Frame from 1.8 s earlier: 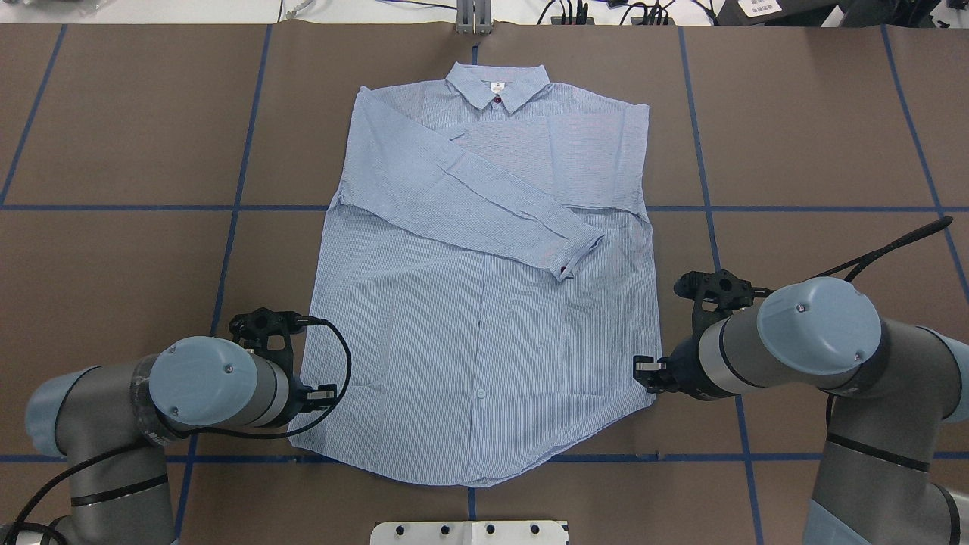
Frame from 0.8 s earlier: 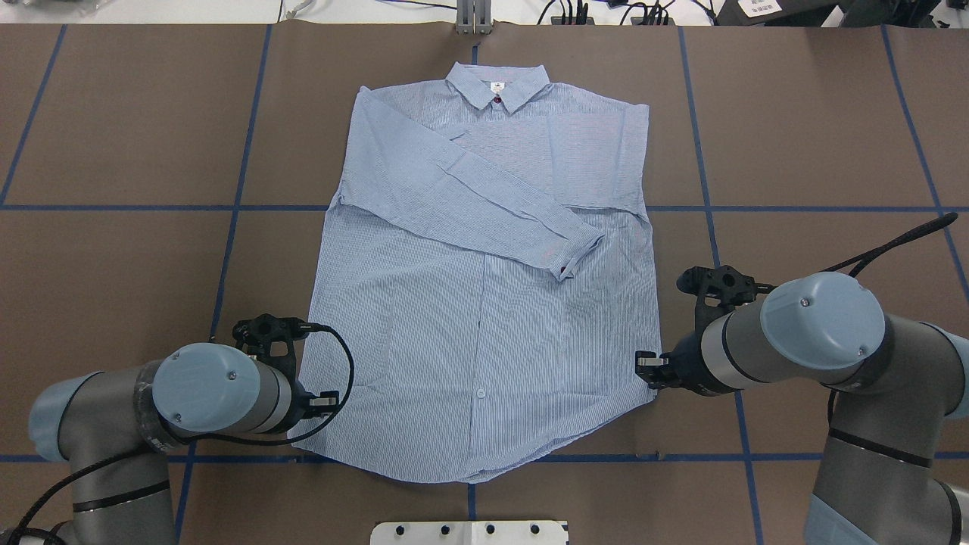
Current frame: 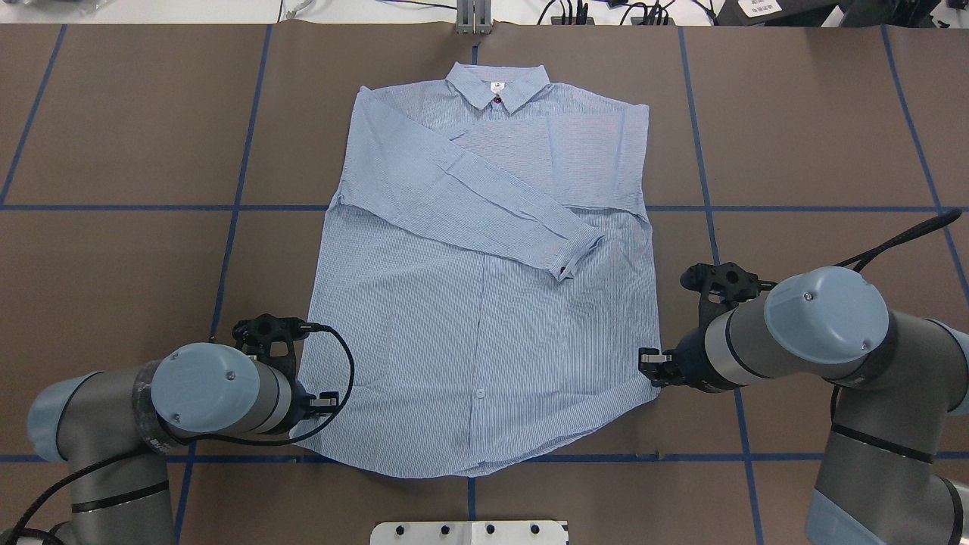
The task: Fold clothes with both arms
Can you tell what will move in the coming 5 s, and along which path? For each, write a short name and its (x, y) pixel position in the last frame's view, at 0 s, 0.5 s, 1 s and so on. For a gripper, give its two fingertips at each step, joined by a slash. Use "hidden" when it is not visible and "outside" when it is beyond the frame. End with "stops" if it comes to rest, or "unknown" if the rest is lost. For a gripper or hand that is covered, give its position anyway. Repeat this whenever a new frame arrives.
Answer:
light blue striped shirt: (486, 274) (486, 274) (486, 274) (486, 272) (485, 260) (484, 252) (484, 257) (480, 271) (479, 292) (479, 314) (477, 332)
robot's left gripper: (298, 411)/(319, 409) (304, 410)/(312, 410) (307, 405)/(308, 405) (301, 402)/(301, 402) (292, 386)/(292, 386) (294, 382)/(294, 382) (301, 395)/(301, 395) (294, 408)/(294, 408) (291, 437)/(292, 437) (284, 476)/(285, 476) (287, 508)/(288, 508)
robot's right gripper: (655, 380)/(655, 380) (656, 379)/(656, 379) (657, 378)/(658, 378) (666, 367)/(666, 368) (670, 362)/(670, 362) (674, 353)/(674, 353) (674, 352)/(675, 352) (681, 371)/(681, 371) (704, 398)/(704, 398) (711, 414)/(712, 414) (722, 434)/(723, 434)

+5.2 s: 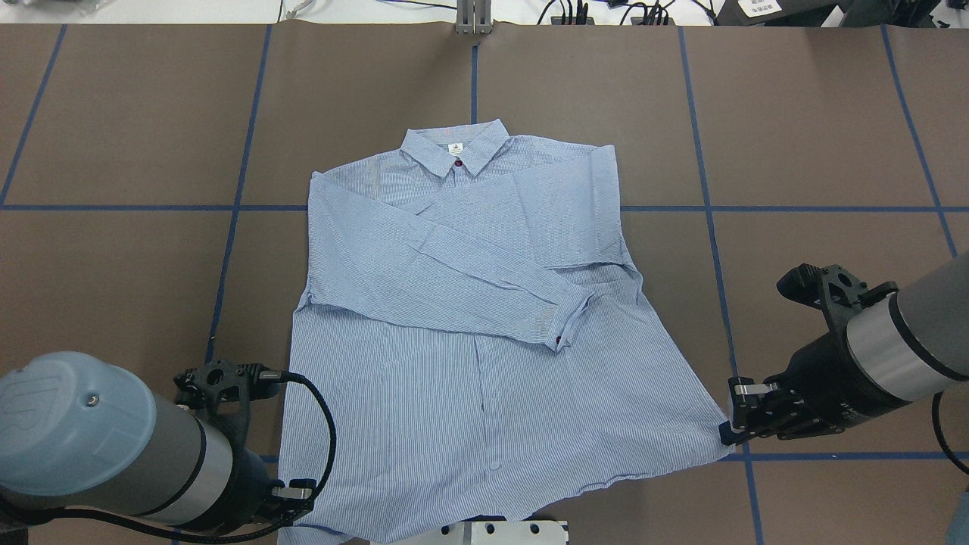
light blue striped shirt: (475, 338) (475, 333) (476, 310) (476, 284) (476, 259) (478, 250) (475, 241) (475, 237) (473, 232) (470, 225) (470, 223)
robot's left gripper: (288, 514)/(289, 514) (290, 506)/(290, 506) (290, 431)/(290, 431) (300, 337)/(300, 337) (280, 276)/(281, 276) (293, 253)/(293, 253) (280, 227)/(281, 227) (275, 217)/(276, 217) (290, 188)/(291, 187) (291, 165)/(292, 165) (302, 159)/(303, 159)
robot's right gripper: (723, 437)/(723, 437) (718, 415)/(719, 415) (696, 347)/(696, 347) (686, 290)/(686, 290) (670, 236)/(670, 236) (662, 188)/(663, 188) (666, 148)/(666, 148) (656, 128)/(656, 128) (648, 122)/(648, 122) (636, 115)/(636, 115) (630, 113)/(630, 113)

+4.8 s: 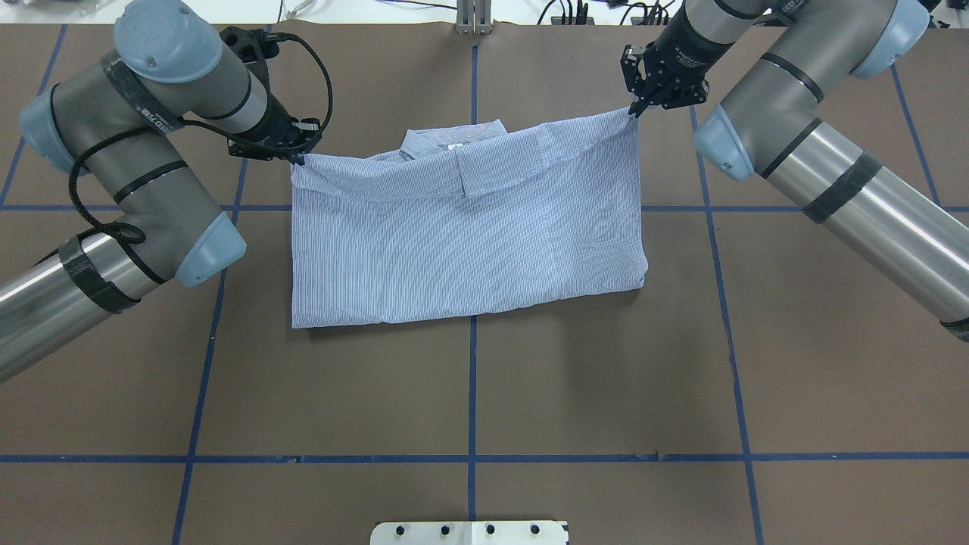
robot's left gripper: (299, 160)/(300, 160) (303, 159)/(304, 159) (299, 159)/(310, 157) (264, 159)/(319, 150) (255, 161)/(314, 150) (258, 158)/(318, 147) stops
robot's right gripper: (632, 113)/(633, 113) (625, 119)/(626, 119) (612, 124)/(627, 130) (601, 127)/(649, 144) (600, 196)/(651, 209) (598, 241)/(649, 250) (601, 250)/(646, 258) (611, 253)/(636, 258) (619, 249)/(643, 254) (621, 256)/(644, 260) (628, 260)/(629, 260)

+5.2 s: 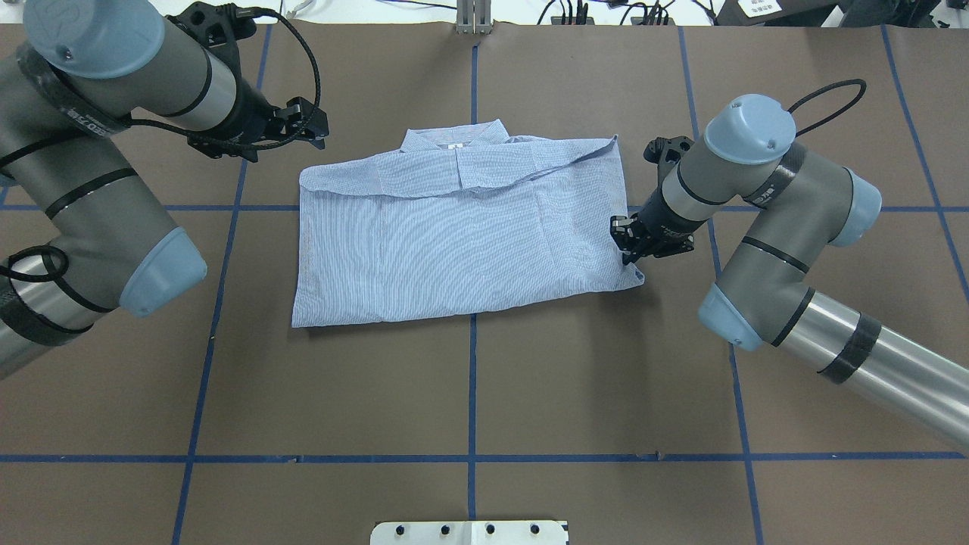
light blue striped shirt: (466, 227) (465, 235) (490, 260) (555, 317) (589, 372) (599, 392) stops
robot's left gripper: (259, 154)/(320, 143) (259, 154)/(320, 143) (259, 154)/(320, 142) (260, 152)/(321, 139) (257, 148)/(319, 136) (261, 153)/(322, 141) (301, 227)/(362, 215) (367, 370)/(426, 350) (380, 424)/(436, 404) (375, 399)/(424, 380) (374, 390)/(420, 372)
robot's right gripper: (626, 260)/(627, 260) (635, 282)/(636, 283) (658, 330)/(658, 330) (714, 422)/(715, 422) (750, 529)/(751, 530) outside (693, 448)/(749, 471) (669, 305)/(728, 339) (657, 272)/(713, 306) stops

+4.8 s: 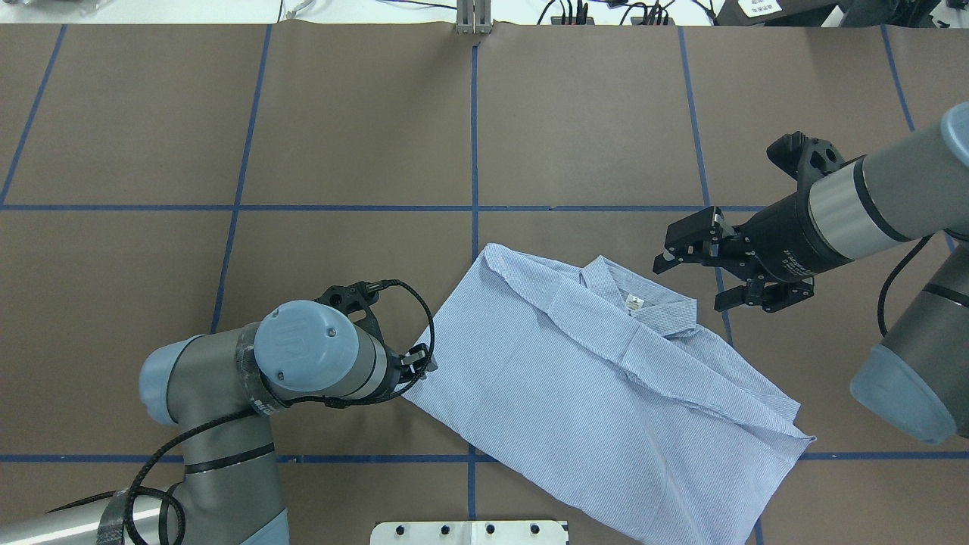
light blue striped shirt: (600, 392) (600, 392) (600, 392) (600, 392) (581, 376) (561, 358) (531, 311) (510, 277) (504, 264) stops
robot's left gripper: (373, 392)/(421, 373) (376, 390)/(419, 373) (386, 387)/(412, 377) (399, 382)/(403, 380) (391, 330)/(392, 330) (398, 236)/(399, 236) (410, 153)/(410, 153) (413, 108)/(413, 108) (413, 94)/(419, 93) (394, 96)/(435, 84) (325, 132)/(376, 125)
robot's right gripper: (656, 268)/(712, 303) (657, 268)/(713, 301) (658, 267)/(714, 300) (659, 265)/(715, 298) (662, 263)/(718, 294) (663, 261)/(719, 292) (667, 256)/(723, 287) (669, 250)/(725, 282) (669, 246)/(724, 275) (652, 244)/(708, 263) (582, 238)/(641, 250)

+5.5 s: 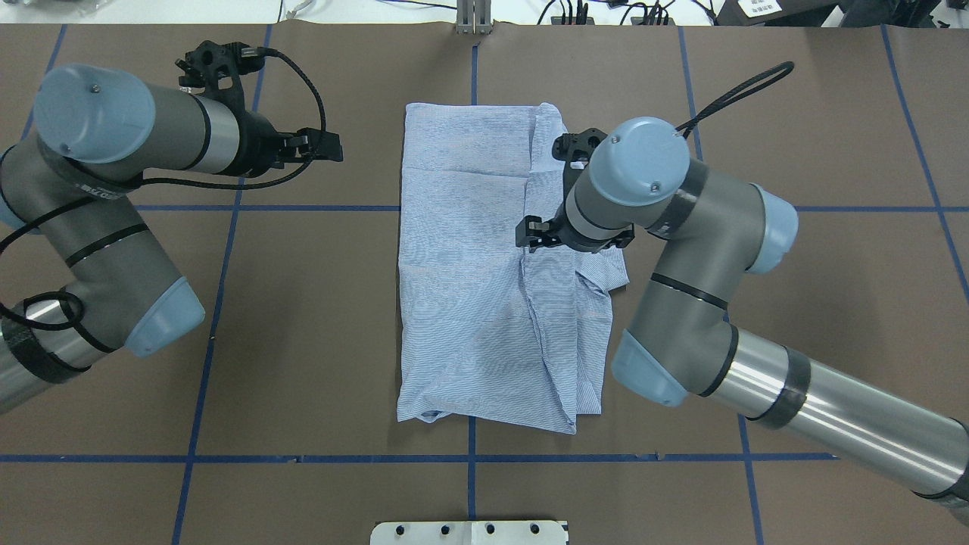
robot's left gripper: (287, 159)/(340, 153) (277, 169)/(331, 163) (280, 172)/(334, 166) (282, 173)/(335, 167) (282, 173)/(336, 166) (284, 173)/(337, 165) (286, 172)/(339, 165) (289, 174)/(342, 166) (295, 171)/(348, 163) (296, 173)/(350, 164) (318, 227)/(371, 214)
robot's right gripper: (535, 247)/(593, 248) (503, 255)/(558, 250) (510, 270)/(564, 259) (520, 277)/(573, 264) (524, 281)/(575, 267) (529, 277)/(580, 262) (549, 263)/(601, 247) (591, 262)/(644, 244) (644, 269)/(698, 249) (634, 256)/(691, 236) (610, 266)/(673, 251)

